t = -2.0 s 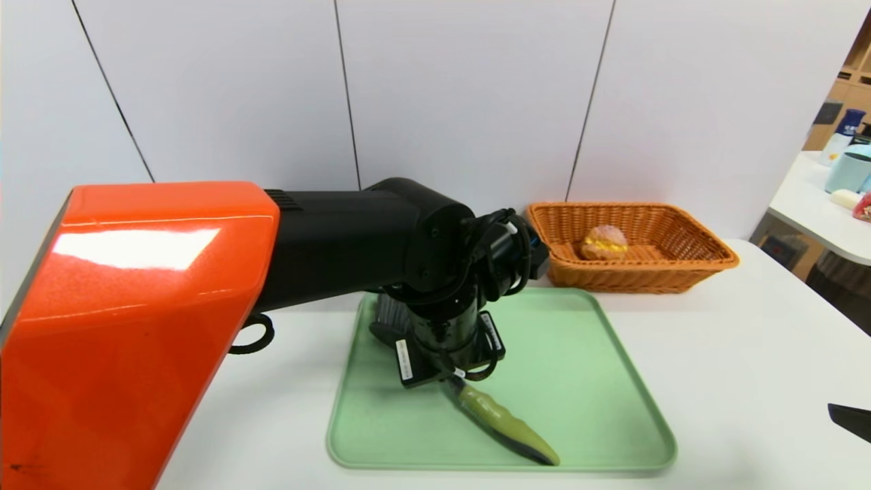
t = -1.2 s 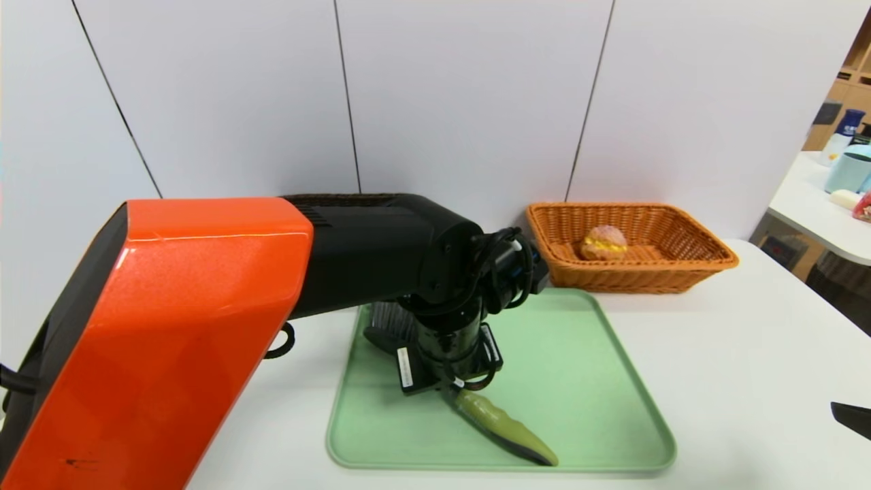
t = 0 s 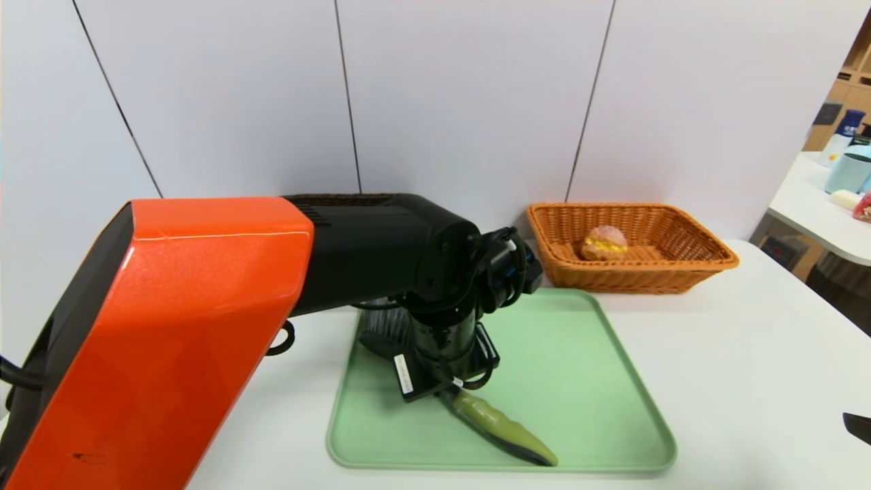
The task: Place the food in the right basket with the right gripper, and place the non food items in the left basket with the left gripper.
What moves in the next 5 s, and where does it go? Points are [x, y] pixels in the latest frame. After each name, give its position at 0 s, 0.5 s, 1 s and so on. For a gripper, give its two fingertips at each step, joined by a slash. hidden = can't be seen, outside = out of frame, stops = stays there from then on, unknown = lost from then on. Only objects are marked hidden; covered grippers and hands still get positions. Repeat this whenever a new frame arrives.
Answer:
green-handled brush: [453, 388] [465, 396] [474, 400] [480, 391] [492, 383] [508, 381] [538, 345] [547, 262] [414, 196] [382, 204] [367, 222]
left gripper: [438, 378]/[450, 370] [445, 380]/[458, 372] [450, 378]/[463, 370] [452, 367]/[465, 359] [458, 354]/[472, 346] [465, 341]/[480, 330] [477, 296]/[493, 283] [471, 229]/[489, 213] [370, 186]/[382, 174] [349, 198]/[360, 188] [342, 218]/[351, 210]
right gripper: [845, 427]/[842, 414] [843, 434]/[839, 421] [841, 441]/[837, 428] [842, 446]/[838, 432] [842, 449]/[838, 435] [841, 453]/[837, 439] [839, 460]/[835, 448] [838, 468]/[834, 454] [840, 462]/[835, 449] [840, 470]/[836, 456] [840, 479]/[836, 465]

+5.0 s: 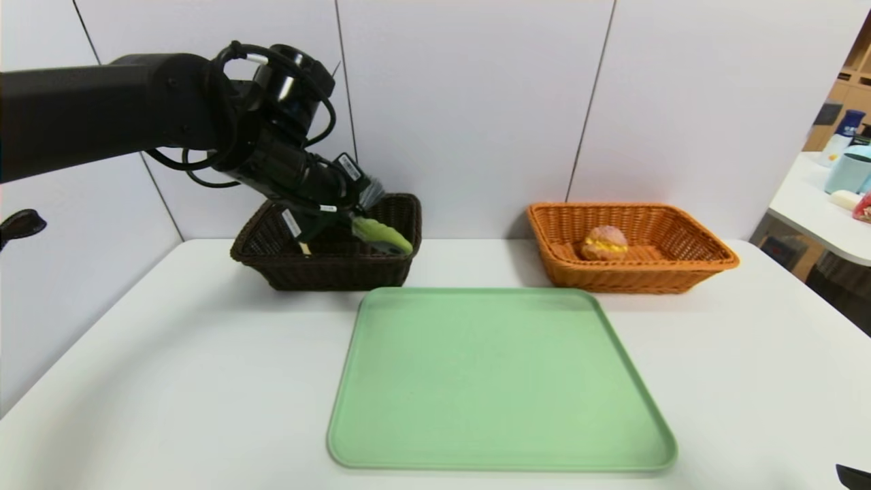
green-handled brush: [367, 222] [359, 223] [354, 226] [353, 236] [349, 238] [349, 239] [357, 243] [366, 244] stops
left gripper: [342, 218]/[351, 210] [336, 222]/[345, 214] [331, 226]/[341, 218] [333, 236]/[343, 227] [329, 237]/[339, 229] [322, 241]/[343, 225] [310, 249]/[357, 217] [299, 237]/[352, 203] [282, 197]/[342, 167] [277, 165]/[332, 144] [282, 156]/[319, 147]
right gripper: [840, 479]/[836, 465] [837, 487]/[833, 475] [829, 468]/[825, 454] [789, 369]/[786, 356] [770, 351]/[767, 339] [764, 348]/[762, 336] [764, 351]/[761, 339] [766, 355]/[763, 342] [767, 355]/[764, 343] [768, 350]/[766, 338] [772, 340]/[770, 328]

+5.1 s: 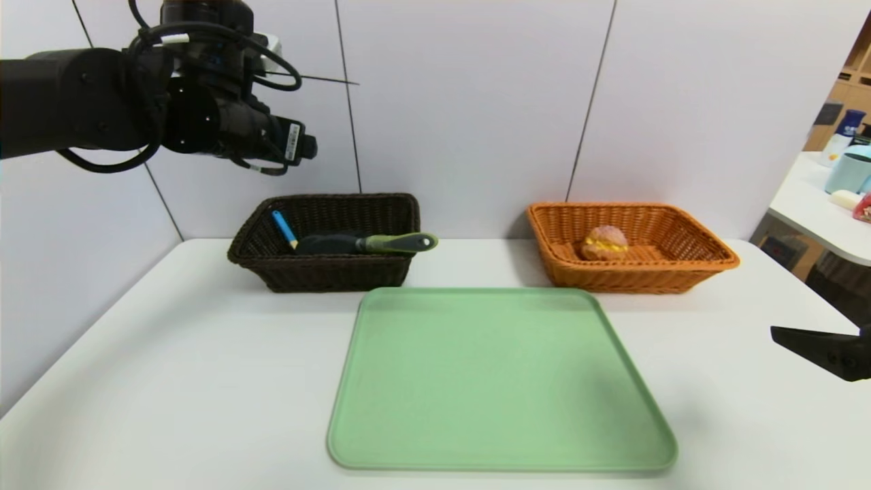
left gripper: [283, 155]/[317, 147] [218, 178]/[249, 173] [88, 220]/[113, 213] outside outside outside outside outside outside outside outside
right gripper: [773, 339]/[770, 327] [797, 343]/[795, 330] [830, 359]/[828, 347] outside outside outside outside outside outside outside outside

